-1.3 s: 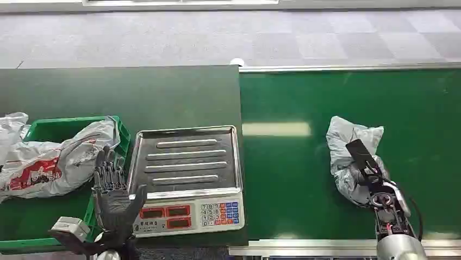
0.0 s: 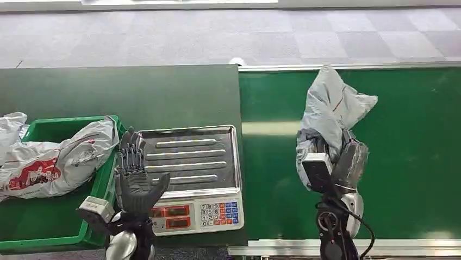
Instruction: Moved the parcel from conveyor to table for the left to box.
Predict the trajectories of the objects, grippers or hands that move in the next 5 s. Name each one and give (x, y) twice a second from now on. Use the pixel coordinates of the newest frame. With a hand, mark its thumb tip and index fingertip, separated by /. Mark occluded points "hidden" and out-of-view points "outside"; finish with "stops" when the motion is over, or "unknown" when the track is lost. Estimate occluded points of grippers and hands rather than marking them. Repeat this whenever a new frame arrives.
grey plastic parcel with red print: (331, 126) (264, 108) (221, 113) (206, 135) (192, 157) (189, 174) (188, 177) (182, 172) (176, 168) (149, 169) (115, 166)
left robot hand: (166, 175)/(140, 137) (164, 169)/(129, 131) (134, 166)/(88, 131) (138, 164)/(91, 128) (141, 162)/(95, 124) (181, 169)/(148, 122) (196, 166)/(176, 123) (178, 154)/(165, 126) (159, 142)/(154, 129) (123, 141)/(123, 134) (74, 135)/(77, 127)
right robot hand: (319, 139)/(344, 133) (264, 134)/(282, 117) (226, 139)/(241, 119) (212, 145)/(228, 109) (199, 151)/(215, 99) (256, 139)/(314, 88) (304, 133)/(394, 87) (315, 138)/(411, 95) (326, 144)/(428, 103) (330, 147)/(432, 108) (329, 149)/(429, 111)

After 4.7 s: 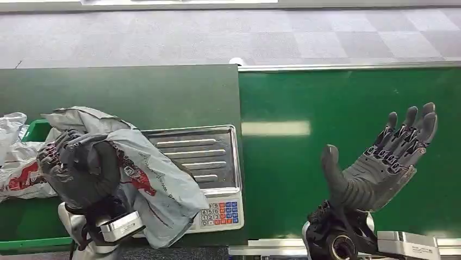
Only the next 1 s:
grey plastic parcel with red print: (133, 172) (103, 162) (56, 142)
left robot hand: (103, 144)/(105, 136) (55, 129)/(58, 121) (1, 115)/(0, 110)

